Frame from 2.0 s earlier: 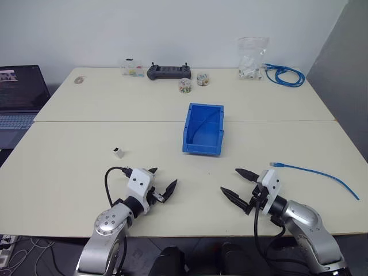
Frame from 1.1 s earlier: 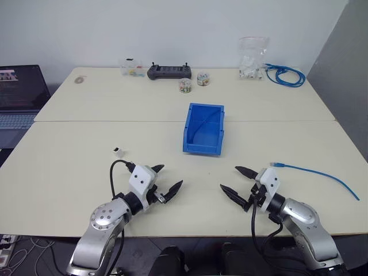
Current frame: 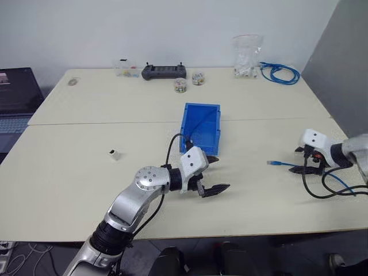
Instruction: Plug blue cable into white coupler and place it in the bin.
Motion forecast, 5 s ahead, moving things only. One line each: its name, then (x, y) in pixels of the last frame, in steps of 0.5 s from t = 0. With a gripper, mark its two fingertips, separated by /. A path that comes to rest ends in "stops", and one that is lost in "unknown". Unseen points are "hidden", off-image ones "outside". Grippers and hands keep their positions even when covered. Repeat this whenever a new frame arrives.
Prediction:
short blue network cable: (318, 172) (316, 170) (308, 174) (232, 182) (215, 184) (214, 184) (213, 184) (213, 185) (227, 167) (244, 146) (258, 129)
left gripper: (219, 159)/(230, 185) (222, 161)/(233, 188) (212, 170)/(220, 197) (160, 179)/(168, 205) (146, 177)/(155, 201) (166, 165)/(172, 189) (170, 173)/(172, 190) (171, 183)/(173, 188) (182, 178)/(183, 181) (192, 170)/(193, 174) (200, 164)/(201, 167)
right gripper: (294, 151)/(289, 170) (288, 160)/(287, 167) (279, 166)/(279, 168) (205, 177)/(204, 180) (187, 175)/(188, 191) (208, 178)/(208, 199) (218, 176)/(216, 196) (218, 174)/(215, 195) (212, 170)/(210, 189) (207, 162)/(204, 176) (202, 156)/(200, 166)

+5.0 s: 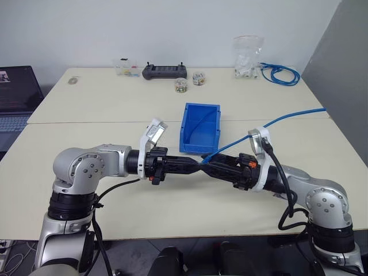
short blue network cable: (258, 129) (258, 130) (255, 131) (263, 131) (262, 129) (262, 128) (263, 128) (263, 128) (267, 133) (262, 140) (249, 144)
white coupler: hidden hidden hidden (117, 153) hidden hidden hidden hidden hidden hidden (197, 189)
left gripper: (200, 164)/(201, 167) (201, 168)/(202, 171) (195, 167)/(199, 177) (155, 159)/(175, 169) (127, 154)/(148, 156) (107, 152)/(128, 150) (110, 153)/(130, 150) (115, 154)/(124, 152) (127, 156)/(136, 156) (166, 167)/(173, 172) (192, 182)/(197, 193)
right gripper: (202, 156)/(200, 166) (200, 160)/(199, 164) (198, 160)/(198, 164) (211, 152)/(210, 155) (211, 152)/(210, 155) (211, 152)/(210, 155) (212, 151)/(211, 155) (212, 151)/(211, 155) (216, 157)/(214, 160) (213, 166)/(211, 169) (203, 170)/(202, 175)

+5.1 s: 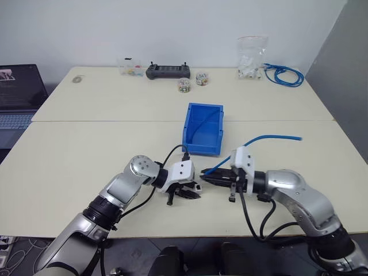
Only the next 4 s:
short blue network cable: (247, 144) (235, 151) (233, 153) (230, 154) (228, 154) (222, 155) (218, 154) (229, 140) (250, 83)
white coupler: (197, 189) (198, 189) (197, 190) (196, 190) (195, 191) (195, 191) (195, 192) (198, 182) (200, 127)
left gripper: (197, 185)/(201, 197) (197, 185)/(201, 198) (196, 186)/(200, 198) (195, 186)/(199, 198) (195, 186)/(199, 198) (194, 187)/(198, 199) (194, 187)/(198, 200) (191, 178)/(195, 197) (177, 141)/(186, 167)
right gripper: (201, 171)/(200, 177) (197, 177)/(196, 183) (198, 179)/(197, 184) (196, 180)/(195, 186) (195, 182)/(195, 187) (195, 184)/(194, 189) (194, 184)/(194, 190) (197, 171)/(197, 177) (204, 115)/(203, 119)

